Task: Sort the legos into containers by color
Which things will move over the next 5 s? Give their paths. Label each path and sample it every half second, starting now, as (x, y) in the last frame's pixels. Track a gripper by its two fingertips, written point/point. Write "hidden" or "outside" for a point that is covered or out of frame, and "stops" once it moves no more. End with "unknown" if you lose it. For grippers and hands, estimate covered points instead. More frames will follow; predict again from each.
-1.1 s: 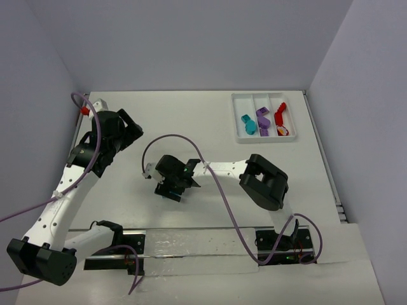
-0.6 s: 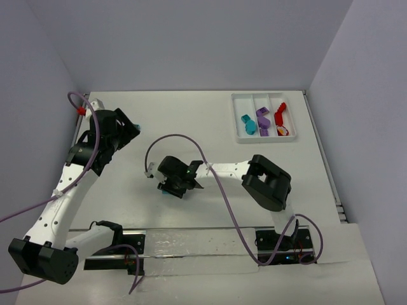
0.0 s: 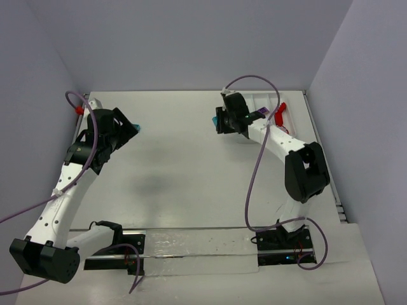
teal rectangular lego brick: (218, 121) hidden (241, 108) (240, 111) hidden (240, 111) stops
teal square lego brick: (135, 128) (135, 128) (135, 128) hidden (135, 128) (135, 128) (147, 129) (183, 131) (212, 142) (212, 146) (212, 146)
robot's left gripper: (119, 139)/(135, 127) (117, 138)/(133, 126) (118, 141)/(135, 129) (119, 138)/(133, 126) (126, 126)/(141, 114) (131, 132)/(141, 119) (136, 129)/(140, 125) (177, 131)/(183, 128) (209, 144)/(216, 142) (196, 144)/(215, 140) (146, 140)/(163, 129)
robot's right gripper: (218, 129)/(225, 128) (238, 108)/(245, 110) (236, 104)/(248, 106) (233, 107)/(247, 109) (236, 120)/(251, 122) (237, 130)/(252, 131) (237, 131)/(252, 131) (240, 138)/(256, 138) (250, 142)/(266, 144) (241, 149)/(257, 150) (209, 149)/(223, 150)

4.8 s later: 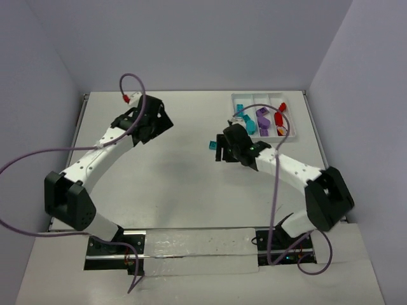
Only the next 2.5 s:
teal square lego brick: (212, 146) hidden hidden hidden (240, 123) (240, 126)
robot's left gripper: (153, 136)/(170, 125) (146, 144)/(163, 133) stops
robot's right gripper: (217, 155)/(232, 155) (207, 149)/(220, 150) (210, 146)/(217, 146) (230, 114)/(237, 115) (240, 118)/(246, 120) (240, 119)/(256, 124)

